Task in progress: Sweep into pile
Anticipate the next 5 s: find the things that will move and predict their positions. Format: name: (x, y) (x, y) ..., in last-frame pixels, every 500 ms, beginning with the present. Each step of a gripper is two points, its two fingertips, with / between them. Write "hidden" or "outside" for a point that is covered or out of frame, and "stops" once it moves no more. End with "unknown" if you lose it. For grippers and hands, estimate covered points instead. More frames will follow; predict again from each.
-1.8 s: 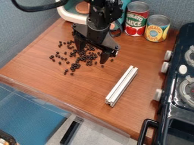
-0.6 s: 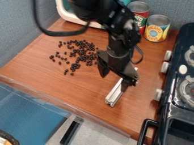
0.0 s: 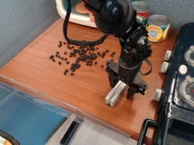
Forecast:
silver aluminum bar: (122, 86) (124, 80) (110, 62) (86, 47) (62, 35) (53, 41) (47, 46) (44, 48) (45, 48) (61, 49) (77, 52)
dark coffee beans: (82, 54) (82, 54) (82, 54) (82, 54) (82, 54) (82, 54) (82, 54) (82, 54) (82, 54) (83, 55) (88, 56)
black robot gripper: (113, 87)/(129, 99) (117, 82)/(127, 89) (102, 64)/(111, 70) (79, 49)/(87, 54) (54, 36)/(62, 41) (47, 42)/(54, 48) (41, 47)/(48, 52) (38, 49)/(46, 54) (38, 49)/(46, 55) (55, 50)/(62, 55) (71, 52)/(79, 58)

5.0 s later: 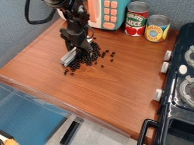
silver aluminum bar: (77, 52) (86, 55) (96, 60) (107, 64) (111, 57) (95, 47) (71, 42) (66, 42) (69, 41) (73, 41) (86, 44)
dark coffee beans: (88, 56) (94, 59) (102, 63) (110, 66) (117, 69) (120, 71) stops
black robot gripper: (71, 52)/(79, 58) (80, 56)/(88, 61) (90, 60)/(98, 65) (100, 65)/(108, 70) (103, 59)/(113, 64) (88, 49)/(98, 54) (65, 44)/(74, 49) (60, 44)/(68, 49) (63, 42)/(70, 48) (68, 41)/(74, 47) (80, 44)/(87, 51)

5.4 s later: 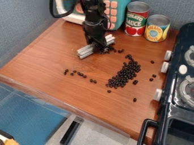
silver aluminum bar: (96, 46) (105, 51) (115, 54) (104, 46) (92, 38) (75, 44) (63, 57) (65, 64) (73, 68) (85, 71) (102, 77)
dark coffee beans: (121, 71) (122, 71) (123, 72) (124, 72) (124, 73) (124, 73) (124, 73) (124, 73) (124, 73) stops
black robot gripper: (90, 47)/(97, 54) (99, 51)/(105, 58) (109, 55)/(115, 62) (97, 47)/(104, 54) (86, 39)/(92, 46) (69, 45)/(76, 51) (57, 57)/(64, 64) (58, 65)/(66, 72) (66, 70)/(75, 76) (79, 74)/(89, 79) (95, 79)/(105, 84)

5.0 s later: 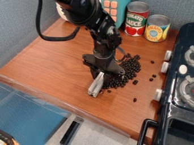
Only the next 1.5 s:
silver aluminum bar: (102, 77) (115, 76) (115, 64) (115, 55)
black robot gripper: (95, 79)/(105, 84) (108, 80)/(119, 83) (107, 68)/(119, 71) (107, 59)/(119, 61)

